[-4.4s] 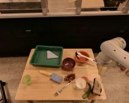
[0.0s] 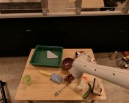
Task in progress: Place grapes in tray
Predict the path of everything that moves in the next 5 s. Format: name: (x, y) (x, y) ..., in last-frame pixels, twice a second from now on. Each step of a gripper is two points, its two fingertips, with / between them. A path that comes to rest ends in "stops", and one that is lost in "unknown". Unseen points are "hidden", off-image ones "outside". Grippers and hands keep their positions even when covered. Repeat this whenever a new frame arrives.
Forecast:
bunch of red grapes: (70, 78) (70, 78) (70, 78) (70, 78) (70, 78) (70, 79) (70, 79) (70, 80) (70, 80) stops
white plastic cup: (80, 84) (80, 84) (80, 84) (81, 84) (81, 84) (81, 85) (81, 85) (81, 85) (82, 86) stops
robot's right gripper: (77, 86)/(69, 72) (76, 85)/(68, 72) (75, 83)/(67, 70) (72, 83)/(63, 70) (70, 85)/(61, 73) (71, 86)/(63, 74) (71, 87)/(65, 74) (71, 87)/(67, 74) (72, 87)/(69, 74) (71, 85)/(70, 78) (71, 83)/(71, 81)

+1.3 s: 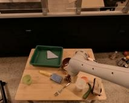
bunch of red grapes: (70, 78) (70, 78) (70, 78) (70, 79) (70, 79) (70, 80) (70, 80) (70, 81) (70, 81) (70, 81) (68, 79)
metal fork: (62, 89) (62, 89) (62, 89) (62, 90) (61, 90) (61, 90) (61, 91) stops
white plastic cup: (80, 84) (81, 84) (81, 85) (81, 85) (81, 85) (82, 86) (82, 86) stops
robot's right gripper: (73, 83)/(64, 70) (70, 84)/(61, 71) (70, 86)/(62, 74) (71, 86)/(64, 74) (71, 87)/(66, 74) (72, 87)/(68, 73) (71, 86)/(69, 77) (71, 84)/(70, 80) (72, 83)/(72, 82) (72, 83)/(72, 82) (74, 82)/(73, 81)

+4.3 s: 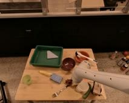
bunch of red grapes: (70, 82) (69, 80) (68, 78) (66, 77) (65, 75) (63, 74) (62, 72) (61, 70) (59, 69) (58, 67) (56, 66)
robot's right gripper: (72, 84)/(72, 83) (73, 82)/(73, 81) (73, 81)/(73, 79) (73, 79)/(73, 78) (71, 77)/(70, 76) (68, 75)/(68, 74) (66, 74)/(66, 73) (64, 72)/(64, 71) (62, 71)/(62, 70) (61, 69)/(61, 68) (59, 68)/(59, 67)

